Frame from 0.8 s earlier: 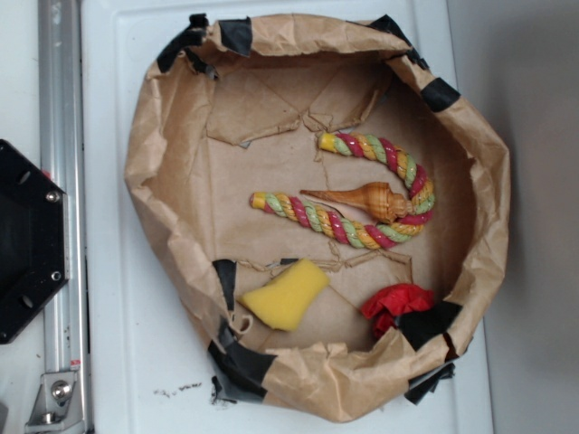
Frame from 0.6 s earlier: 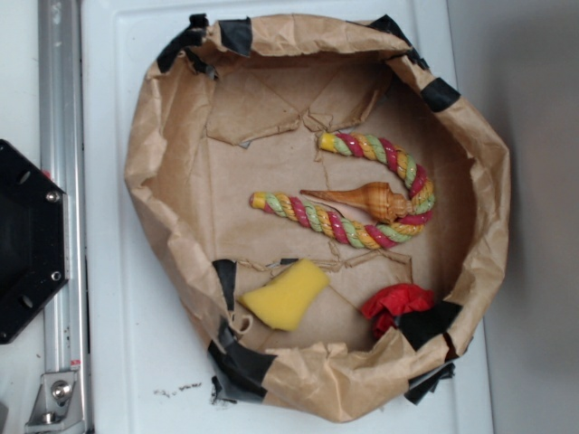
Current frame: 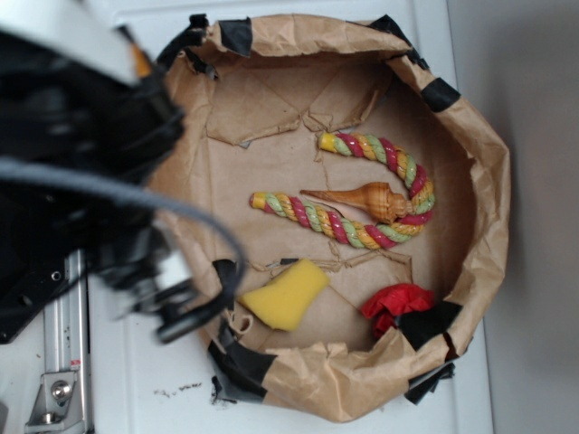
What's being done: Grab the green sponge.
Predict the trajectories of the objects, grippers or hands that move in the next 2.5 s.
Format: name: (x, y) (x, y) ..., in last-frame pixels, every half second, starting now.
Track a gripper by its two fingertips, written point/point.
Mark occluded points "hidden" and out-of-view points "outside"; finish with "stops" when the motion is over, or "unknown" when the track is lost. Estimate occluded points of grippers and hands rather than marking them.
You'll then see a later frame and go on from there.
yellow-green sponge: (286, 296) (286, 296) (286, 296) (289, 281) (293, 258) (297, 239)
black robot gripper: (122, 212)/(158, 122) (257, 210)/(297, 129) (274, 289)/(311, 211) (285, 305)/(313, 234) (293, 279)/(308, 217) (299, 258)/(303, 203)

